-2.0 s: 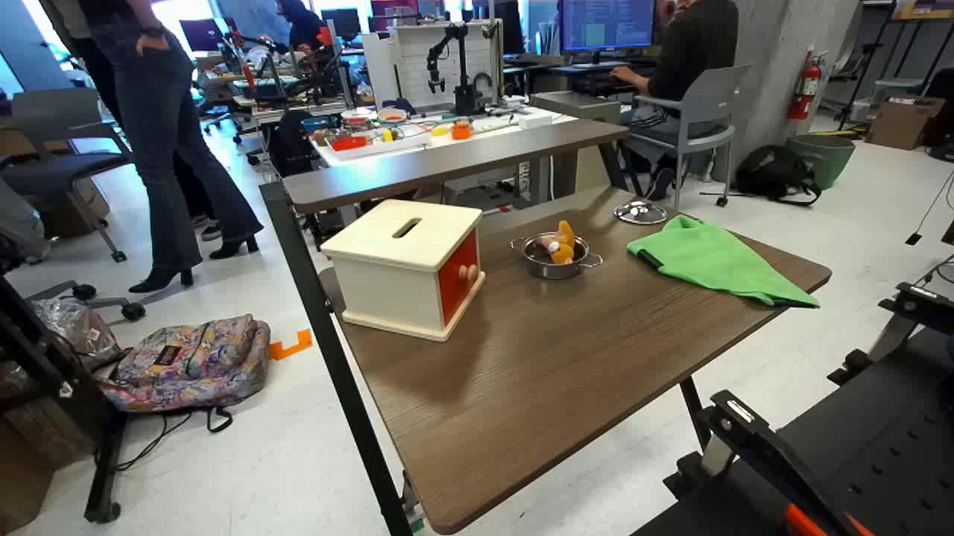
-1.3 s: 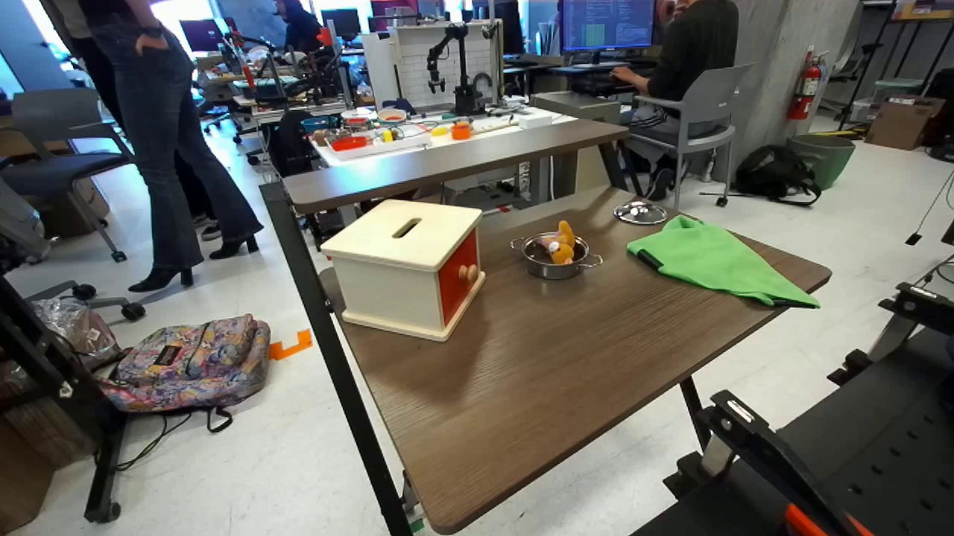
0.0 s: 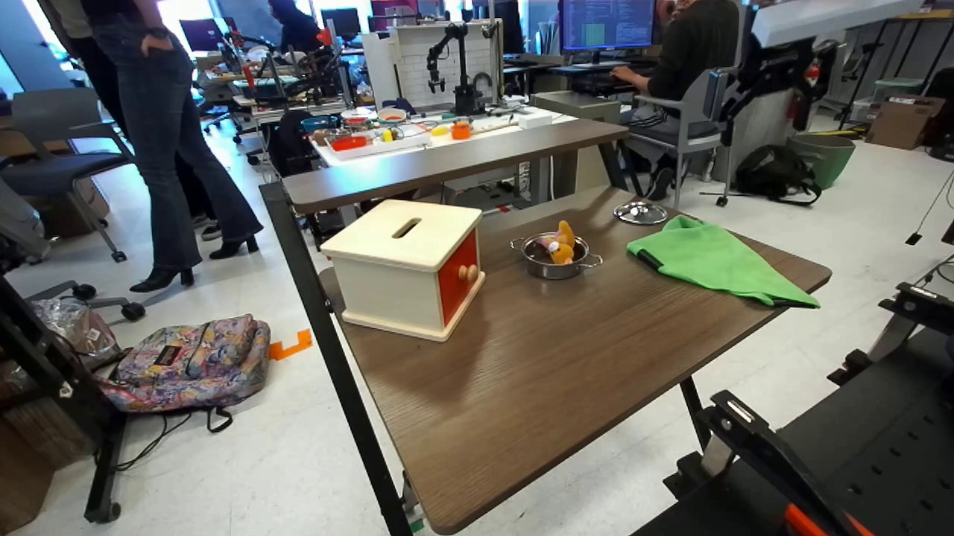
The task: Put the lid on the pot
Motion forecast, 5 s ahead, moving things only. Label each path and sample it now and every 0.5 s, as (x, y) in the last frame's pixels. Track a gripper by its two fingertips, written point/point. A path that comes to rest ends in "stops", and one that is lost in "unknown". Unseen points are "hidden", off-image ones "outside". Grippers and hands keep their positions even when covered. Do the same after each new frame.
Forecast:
gripper: (796, 129)/(730, 144) (723, 157)/(665, 162) (694, 186)/(642, 183) (682, 204)/(634, 198) (662, 209)/(638, 206) (651, 204)/(650, 204) (664, 204)/(642, 201) (670, 202)/(624, 195) (666, 208)/(632, 203) (654, 210)/(644, 208) (653, 204)/(643, 202)

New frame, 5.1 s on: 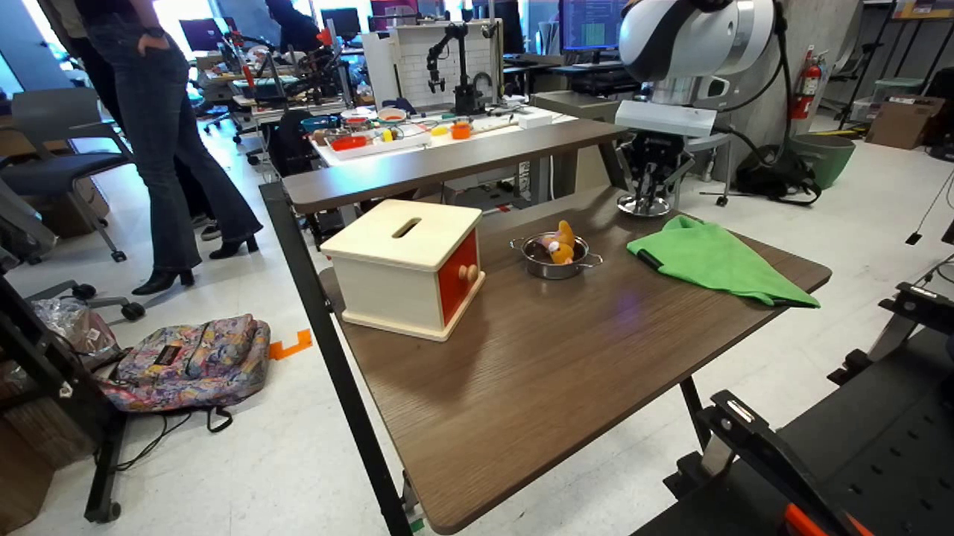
silver pot lid: (644, 204) (610, 189) (587, 200) (564, 213) (561, 221) (564, 230) (562, 242) stops
gripper: (651, 201)/(641, 199) (617, 185)/(607, 183) (581, 201)/(570, 198) (568, 215)/(557, 213) (566, 206)/(554, 204) (573, 225)/(560, 223) (570, 236)/(557, 235) (570, 237)/(558, 236) (580, 234)/(560, 233) (605, 230)/(555, 228) (608, 212)/(552, 209)

